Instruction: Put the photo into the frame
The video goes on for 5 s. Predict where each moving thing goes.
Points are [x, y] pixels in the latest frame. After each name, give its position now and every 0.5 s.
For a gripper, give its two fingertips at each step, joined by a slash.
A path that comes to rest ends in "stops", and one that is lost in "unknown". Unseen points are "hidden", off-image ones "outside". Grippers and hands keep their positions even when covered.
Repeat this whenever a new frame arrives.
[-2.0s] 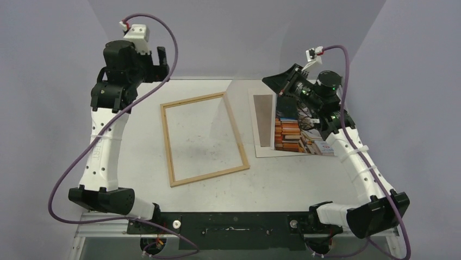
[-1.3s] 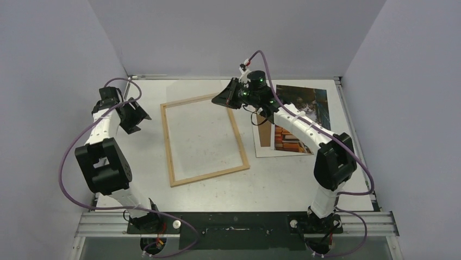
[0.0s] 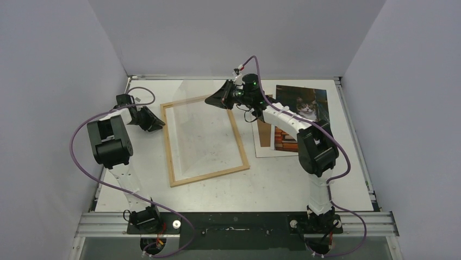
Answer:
clear sheet: [203, 122] [203, 122] [203, 124] [203, 125] [203, 127] [203, 129] stops
robot's right gripper: [205, 101]/[206, 101] [204, 101]/[205, 102] [203, 101]/[204, 102] [204, 105]/[205, 106] [205, 106]/[205, 107] [206, 111]/[207, 111] [208, 110]/[208, 111] [210, 113]/[210, 114] [213, 113]/[214, 114] [213, 112]/[214, 113] [220, 122]/[223, 125]

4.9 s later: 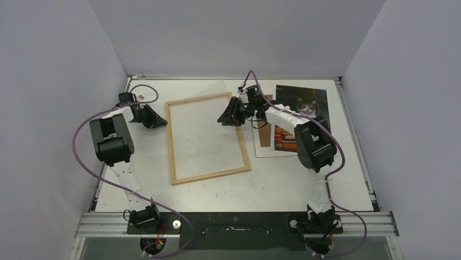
robot's right gripper: [218, 121]/[222, 123] [221, 127]/[222, 127] [217, 116]/[217, 117] [214, 116]/[215, 117] [220, 127]/[221, 127] [226, 137]/[227, 138] [226, 136]/[227, 137] [223, 132]/[223, 133] [218, 123]/[219, 124] [221, 128]/[222, 129] [223, 132]/[224, 132]

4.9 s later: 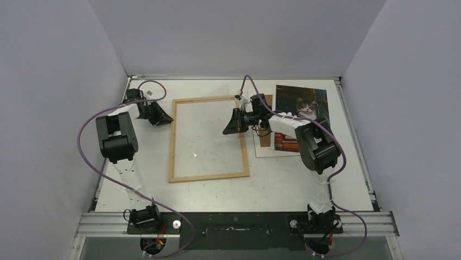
robot's left gripper: [171, 121]/[173, 120] [172, 121]/[173, 120] [172, 122]/[174, 120] [172, 122]/[174, 120] [172, 122]/[174, 120] [172, 122]/[174, 120] [171, 123]/[175, 119] [171, 123]/[176, 118] [167, 126]/[175, 119] [162, 123]/[172, 116] [163, 127]/[174, 119]
robot's right gripper: [223, 133]/[224, 133] [223, 131]/[224, 131] [224, 132]/[226, 132] [224, 132]/[225, 132] [223, 131]/[225, 131] [221, 131]/[229, 132] [228, 125]/[240, 128] [235, 119]/[248, 123] [254, 122]/[270, 126] [263, 130]/[278, 130] [254, 145]/[265, 143]

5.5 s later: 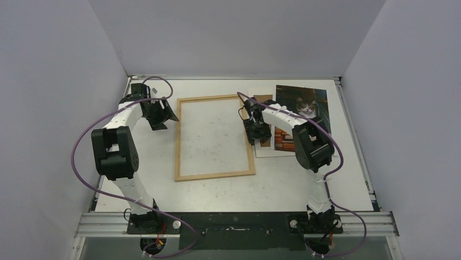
robot's left gripper: [167, 127]/[178, 120] [185, 123]/[195, 116] [214, 119]/[222, 112] [235, 122]/[243, 115] [238, 122]/[246, 116] [237, 123]/[245, 118] [237, 123]/[244, 118] [237, 120]/[245, 116] [240, 122]/[248, 116] [245, 123]/[253, 118] [248, 121]/[253, 117]

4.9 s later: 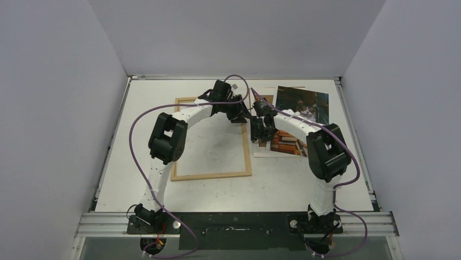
clear sheet: [210, 137] [210, 137] [210, 137] [210, 137] [210, 137] [210, 137] [208, 138] [203, 138] [198, 139] [191, 141] [188, 141]
wooden picture frame: [210, 137] [210, 137] [210, 137] [210, 137] [210, 137] [210, 137] [208, 138] [203, 138] [198, 139] [191, 141] [188, 141]
cat photo: [301, 122] [301, 122] [301, 122] [302, 121] [302, 121] [302, 121] [301, 123] [299, 126] [295, 131] [289, 136] [287, 139]
white mat board: [281, 122] [281, 122] [282, 121] [282, 121] [283, 121] [283, 121] [282, 123] [279, 126] [275, 131] [270, 137] [267, 140]
brown backing board: [281, 121] [281, 121] [281, 121] [281, 121] [281, 121] [281, 121] [280, 123] [277, 127] [275, 129] stops
robot's left gripper: [247, 121]/[252, 118] [247, 121]/[252, 117] [247, 123]/[252, 119] [248, 124]/[253, 120] [249, 125]/[255, 121] [247, 125]/[253, 121] [250, 121]/[255, 117] [246, 127]/[252, 124] [232, 131]/[238, 128] [230, 142]/[237, 139] [231, 152]/[240, 147]
robot's right gripper: [253, 142]/[262, 142] [253, 145]/[262, 144] [253, 145]/[259, 144] [254, 141]/[259, 141] [254, 140]/[258, 140] [255, 142]/[265, 142] [256, 142]/[262, 141] [254, 147]/[260, 146] [249, 159]/[257, 158] [242, 168]/[249, 166] [245, 161]/[252, 161]

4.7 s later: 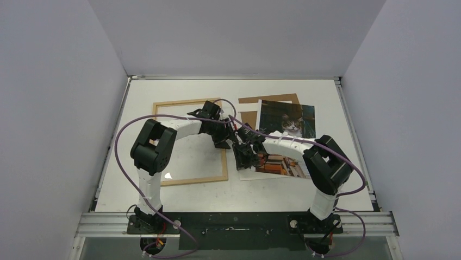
robot's left gripper: [230, 147]/[239, 142] [233, 160]/[243, 155] [236, 171]/[245, 166] [239, 174]/[246, 170] [239, 174]/[246, 171] [238, 175]/[244, 172] [238, 176]/[244, 173] [239, 176]/[244, 173] [238, 175]/[243, 172] [237, 163]/[243, 161] [241, 152]/[246, 152]
robot's right gripper: [238, 168]/[245, 167] [249, 160]/[257, 160] [249, 161]/[255, 163] [238, 160]/[245, 162] [242, 161]/[252, 163] [245, 160]/[257, 162] [238, 163]/[248, 165] [233, 160]/[241, 163] [229, 162]/[236, 166] [252, 154]/[260, 161] [255, 174]/[262, 184]

